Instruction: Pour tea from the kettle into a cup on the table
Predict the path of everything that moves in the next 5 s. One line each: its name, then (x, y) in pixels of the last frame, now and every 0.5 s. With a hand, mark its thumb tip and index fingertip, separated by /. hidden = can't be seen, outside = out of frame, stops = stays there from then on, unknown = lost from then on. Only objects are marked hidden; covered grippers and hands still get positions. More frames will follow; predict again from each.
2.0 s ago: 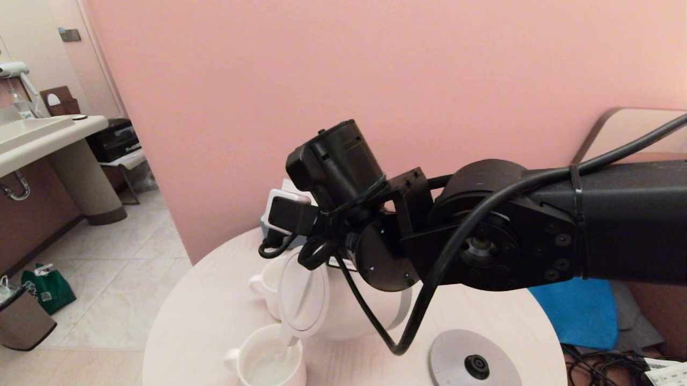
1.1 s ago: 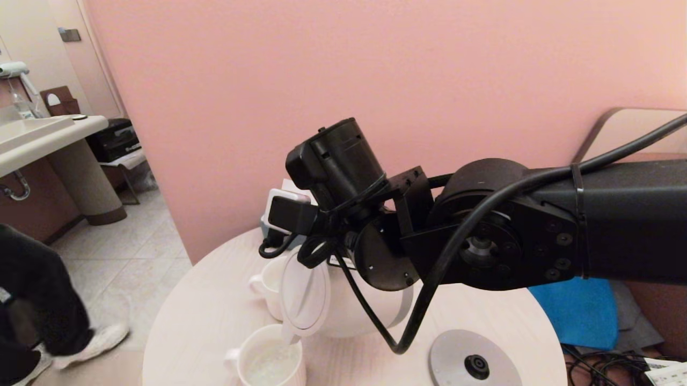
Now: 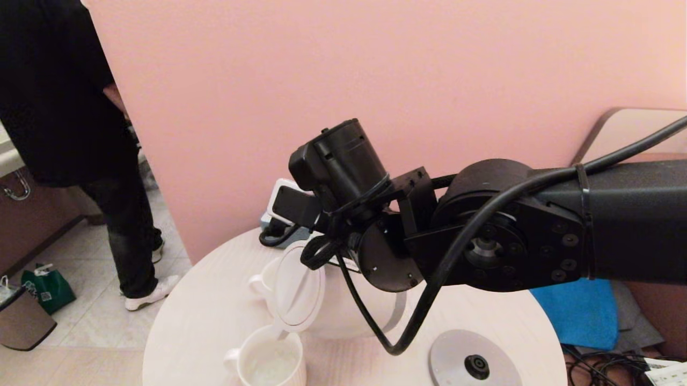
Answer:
white electric kettle: (338, 292) (326, 293) (350, 273) (384, 247) (427, 255) (472, 292) (487, 311) (494, 325) (496, 333) (496, 337) (497, 341)
human hand: (126, 110)/(128, 119) outside outside (120, 117)/(116, 124) (126, 120)/(122, 128) (114, 136)/(109, 143) (105, 130)/(101, 137) (105, 116)/(102, 123) (104, 114)/(101, 121) outside outside
robot's right gripper: (357, 218) (365, 229) (401, 210) (449, 199) (509, 228) (558, 262) (564, 293) (570, 294) (574, 311) (579, 323) (579, 336)

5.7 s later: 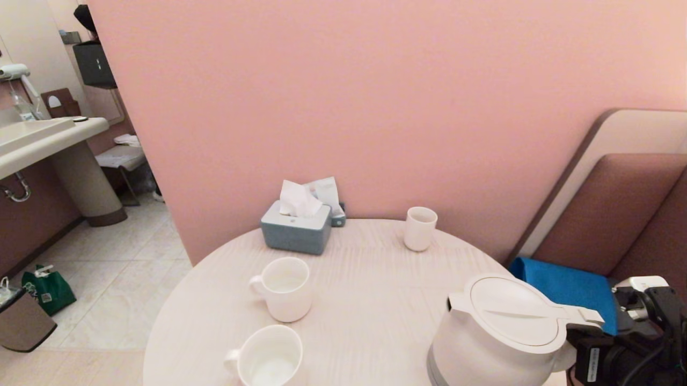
human hand: outside outside outside outside outside outside outside outside (104, 92)/(102, 100) (105, 104)/(103, 111) (107, 113)/(105, 120)
robot's right gripper: (580, 343) (576, 345) (581, 343) (598, 351) (629, 355) outside outside outside outside outside outside

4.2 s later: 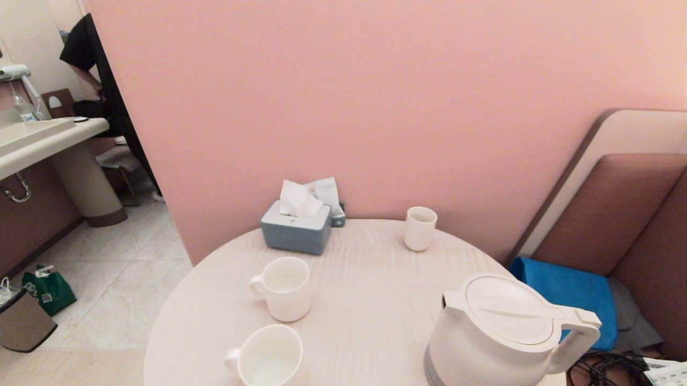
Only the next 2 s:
human hand: (104, 92)/(102, 100) (105, 111)/(103, 117) (108, 115)/(106, 121) (118, 103)/(115, 109) outside

